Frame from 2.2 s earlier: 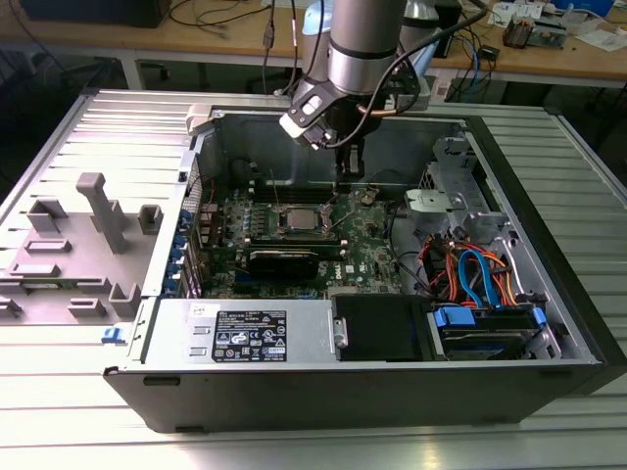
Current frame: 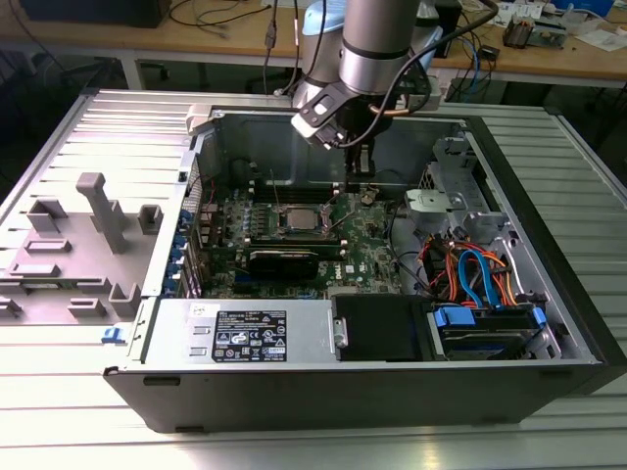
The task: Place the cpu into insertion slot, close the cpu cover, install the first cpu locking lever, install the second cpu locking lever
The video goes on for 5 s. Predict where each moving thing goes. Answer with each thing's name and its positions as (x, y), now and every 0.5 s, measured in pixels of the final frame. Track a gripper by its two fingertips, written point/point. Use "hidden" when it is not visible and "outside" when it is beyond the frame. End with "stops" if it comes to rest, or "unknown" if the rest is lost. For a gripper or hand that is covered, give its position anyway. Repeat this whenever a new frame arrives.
gripper: (351, 190)/(351, 190) (352, 190)/(352, 190) (352, 190)/(352, 189) (353, 190)/(353, 189) (358, 190)/(358, 189) (363, 190)/(363, 189) (366, 190)/(366, 190) (366, 194)/(366, 194) (364, 199)/(364, 199) stops

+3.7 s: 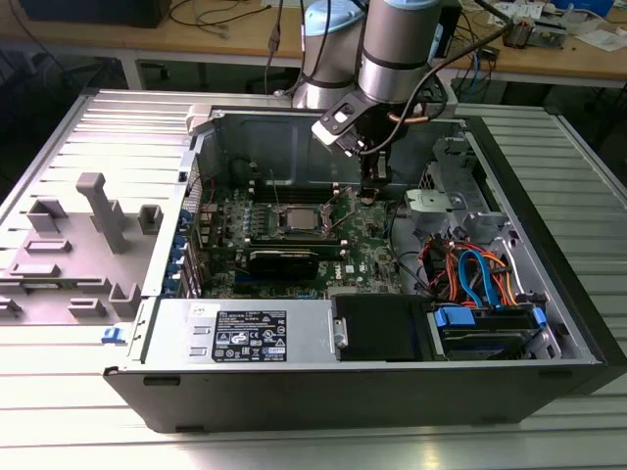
gripper: (366, 196)/(366, 195) (362, 200)/(362, 199) (360, 200)/(360, 199) (360, 200)/(360, 199) (359, 200)/(359, 199) (358, 200)/(358, 199) (356, 200)/(356, 199) (355, 200)/(355, 199) (353, 200)/(353, 199) stops

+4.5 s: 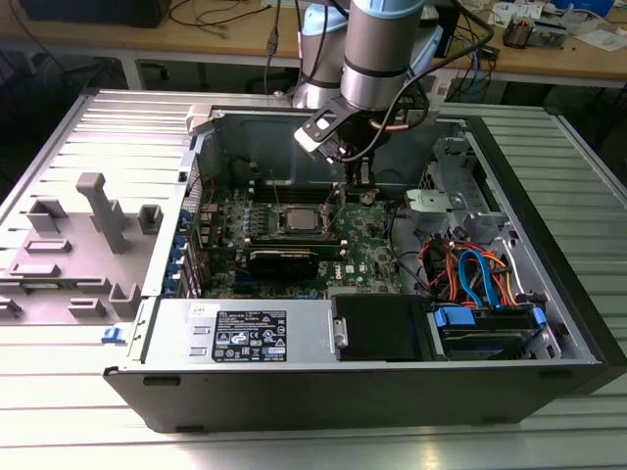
gripper: (351, 200)/(351, 199) (349, 200)/(349, 199) (348, 200)/(347, 199) (346, 200)/(346, 199) (344, 199)/(344, 199) (343, 199)/(343, 199) (343, 199)/(343, 199) (342, 199)/(342, 199) stops

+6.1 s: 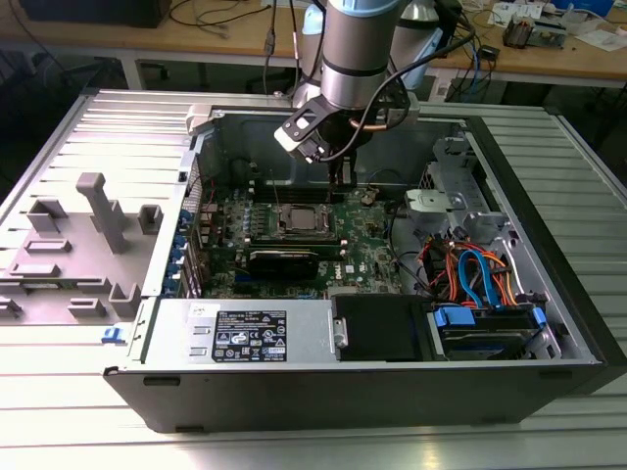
cpu locking lever: (326, 215) (325, 215) (324, 215) (322, 215) (319, 215) (316, 217) (314, 218) (312, 218) (310, 220) (308, 221) (306, 223)
gripper: (336, 199)/(336, 199) (335, 200)/(334, 199) (332, 201)/(332, 201) (330, 203)/(330, 202) (322, 203)/(322, 203) (315, 204)/(315, 204) (310, 205)/(310, 205) (307, 206)/(307, 206) (301, 208)/(301, 208) (295, 210)/(295, 210) (291, 213)/(291, 213)

